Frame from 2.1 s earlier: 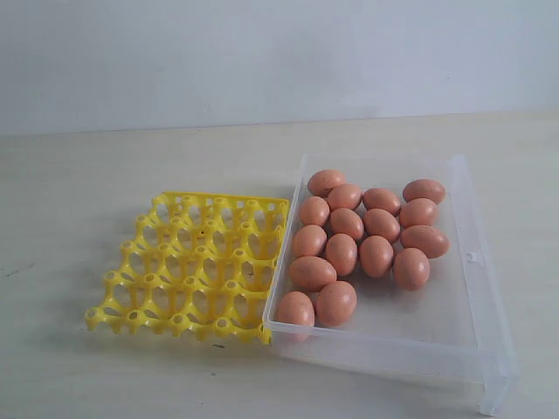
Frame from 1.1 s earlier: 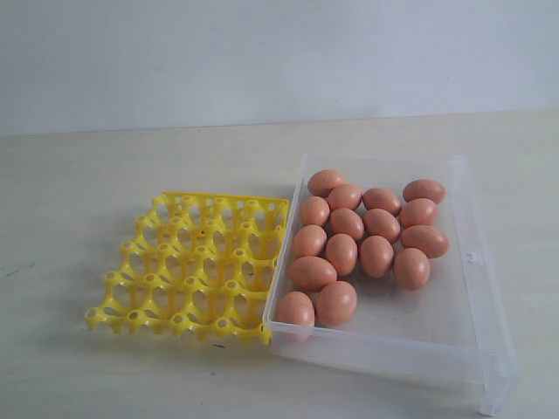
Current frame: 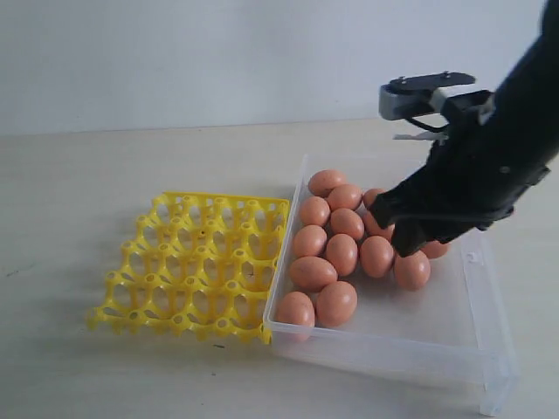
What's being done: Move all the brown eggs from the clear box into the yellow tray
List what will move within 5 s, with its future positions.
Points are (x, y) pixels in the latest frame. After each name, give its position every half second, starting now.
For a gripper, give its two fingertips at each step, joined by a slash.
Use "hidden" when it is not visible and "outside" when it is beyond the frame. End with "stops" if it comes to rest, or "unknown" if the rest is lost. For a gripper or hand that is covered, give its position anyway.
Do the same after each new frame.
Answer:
brown egg: (376, 256) (376, 256) (376, 256) (376, 256) (376, 256) (376, 256) (375, 257) (374, 256) (371, 255) (373, 256) (377, 244)
brown egg: (341, 254) (341, 254) (341, 254) (341, 254) (341, 254) (341, 254) (339, 255) (335, 259) stops
robot's right gripper: (395, 248)/(435, 236) (350, 254)/(385, 245) (345, 222)/(386, 215) (344, 239)/(383, 234) (343, 243)/(387, 237) (366, 229)/(411, 224) (351, 249)/(395, 250) (349, 259)/(392, 261) (347, 255)/(390, 257) (345, 246)/(386, 247) (351, 246)/(385, 244)

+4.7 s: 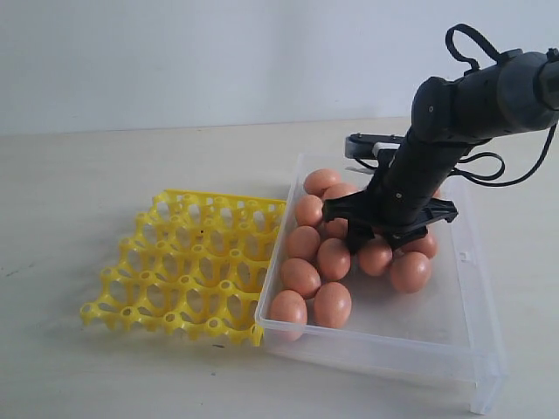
brown egg: (374, 256) (357, 208) (277, 169) (197, 184) (166, 194) (167, 201) stops
brown egg: (410, 271) (407, 269) (391, 270) (372, 277) (368, 282) stops
brown egg: (415, 244) (415, 241) (414, 240) (413, 240) (412, 234) (411, 231) (411, 231) (411, 231) (411, 231) (411, 231) hidden
robot's right gripper: (349, 248)/(384, 248) (350, 198)/(386, 195) (174, 139)/(213, 124) (126, 162)/(161, 147) (136, 181)/(167, 167) (147, 185)/(177, 170) (141, 177)/(172, 161) (182, 122)/(183, 121) (304, 177)/(334, 163) (341, 240)/(384, 235) (337, 269)/(380, 266)

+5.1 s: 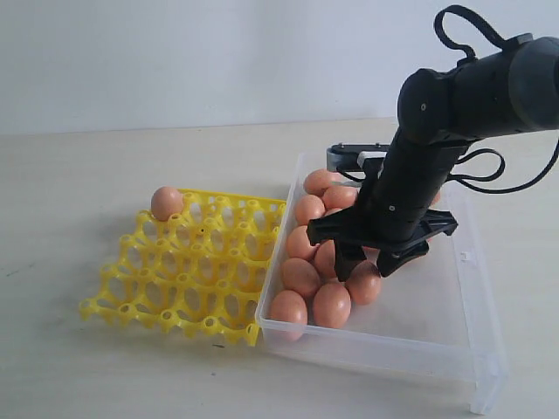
brown egg: (363, 282) (370, 283) (372, 282) (363, 241) (282, 183) (199, 175) (191, 196) (195, 201) (198, 203) stops
robot's right gripper: (337, 273)/(380, 270) (342, 282)/(383, 279) (339, 274)/(379, 270) (346, 263)/(380, 254) (251, 152)/(288, 139) (175, 155)/(212, 145) (157, 175)/(191, 163) (173, 179)/(205, 169) (179, 185)/(210, 175) (175, 185)/(211, 173) (173, 124)/(211, 112)

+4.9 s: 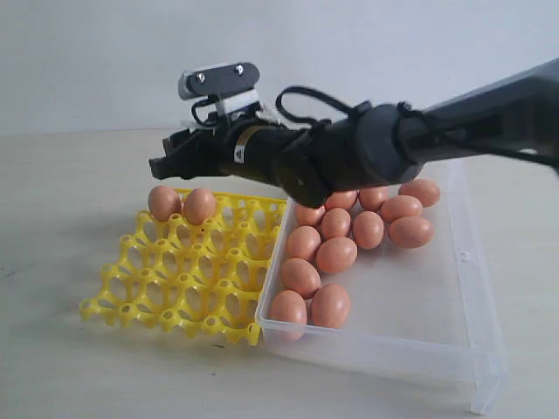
brown egg: (368, 230) (368, 230) (368, 230) (369, 230) (370, 231) (369, 232) (367, 233) (368, 228) (371, 231) (373, 235) (375, 239)
brown egg: (411, 231) (411, 231) (411, 231) (411, 233) (411, 234) (412, 236) (412, 239) (412, 244) (412, 245) stops
brown egg: (336, 255) (336, 255) (336, 255) (338, 257) (339, 259) (340, 261) (341, 263) (337, 266) stops
robot's right gripper: (168, 146)/(207, 134) (317, 160)/(324, 157) (354, 195)/(393, 191) (351, 212)/(387, 210) (345, 225)/(381, 225) (346, 218)/(376, 215) (346, 130)/(346, 130) (333, 180)/(356, 174) (344, 215)/(373, 207) (345, 226)/(374, 217) (350, 236)/(379, 227)

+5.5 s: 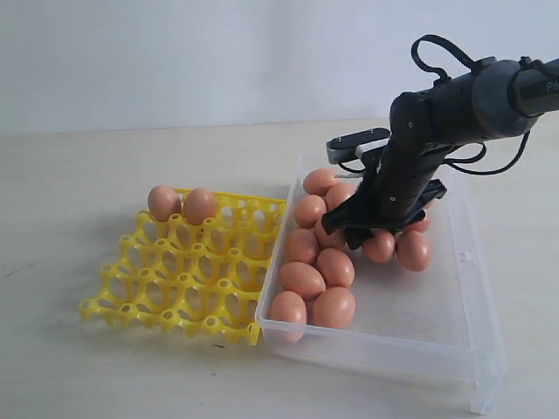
brown egg: (377, 244) (319, 210) (261, 176) (237, 178) (225, 187) (229, 195) (231, 200) (230, 204) (230, 210) stops
brown egg: (414, 251) (410, 239) (406, 227) (400, 230) (396, 237) stops
brown egg: (411, 219) (389, 224) (368, 229) (362, 230) stops
robot's right gripper: (350, 243)/(385, 231) (351, 216)/(380, 206) (236, 142)/(272, 133) (193, 182)/(226, 171) (200, 172)/(230, 161) (205, 182)/(234, 171) (205, 182)/(234, 171) (202, 184)/(237, 171) (198, 176)/(238, 160) (289, 166)/(289, 166) (376, 200)/(419, 203)

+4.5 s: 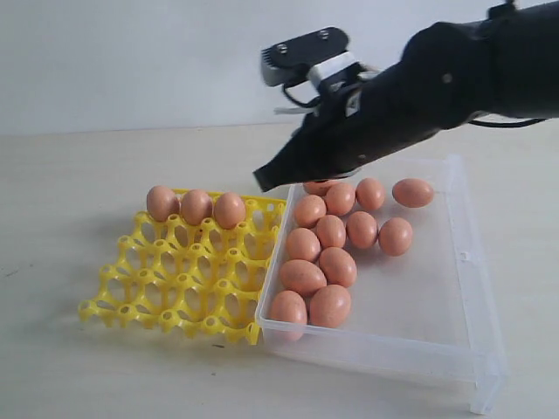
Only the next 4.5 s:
brown egg: (396, 237) (396, 237) (396, 237) (403, 238) (371, 197) (339, 155) (273, 162) (258, 196) hidden hidden
robot's right gripper: (289, 166)/(289, 166) (376, 200)/(419, 203) (372, 215)/(412, 222) (376, 232)/(415, 238) (379, 235)/(411, 238) (355, 144)/(390, 145) (230, 140)/(266, 135) (233, 180)/(265, 172) (234, 187)/(266, 177) (234, 187)/(266, 175)

